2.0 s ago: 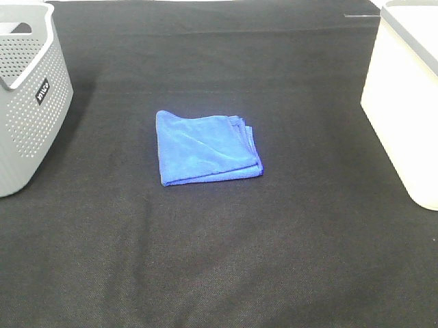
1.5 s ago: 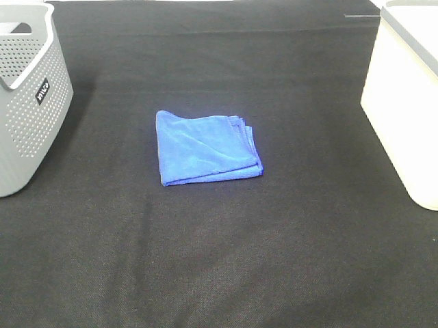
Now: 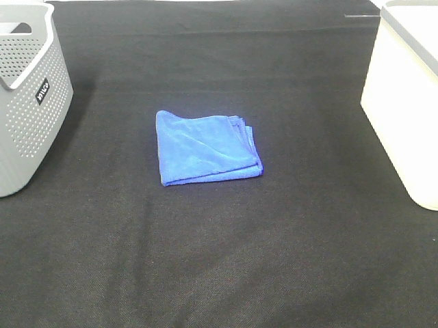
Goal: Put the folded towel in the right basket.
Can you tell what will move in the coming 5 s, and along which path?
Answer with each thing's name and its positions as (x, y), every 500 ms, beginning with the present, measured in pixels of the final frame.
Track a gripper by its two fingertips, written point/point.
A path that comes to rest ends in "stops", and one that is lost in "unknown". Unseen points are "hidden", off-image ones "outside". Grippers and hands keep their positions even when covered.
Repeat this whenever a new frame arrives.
folded blue towel: (205, 149) (205, 149) (205, 149) (205, 149) (205, 149) (205, 149) (205, 149) (203, 149) (199, 142) (235, 108) (379, 42)
black robot gripper: outside outside outside outside outside (241, 97)/(285, 122) (230, 121)/(270, 144) (221, 134)/(257, 149) (208, 137)/(238, 134) (212, 100)/(231, 96) outside

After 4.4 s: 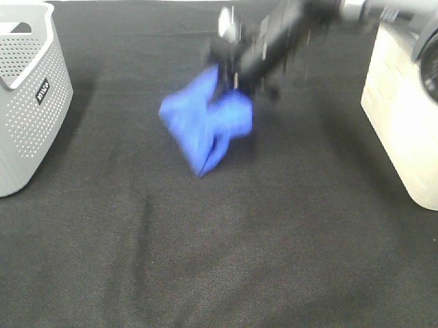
folded blue towel: (206, 121) (350, 55) hidden hidden hidden hidden hidden hidden hidden hidden hidden

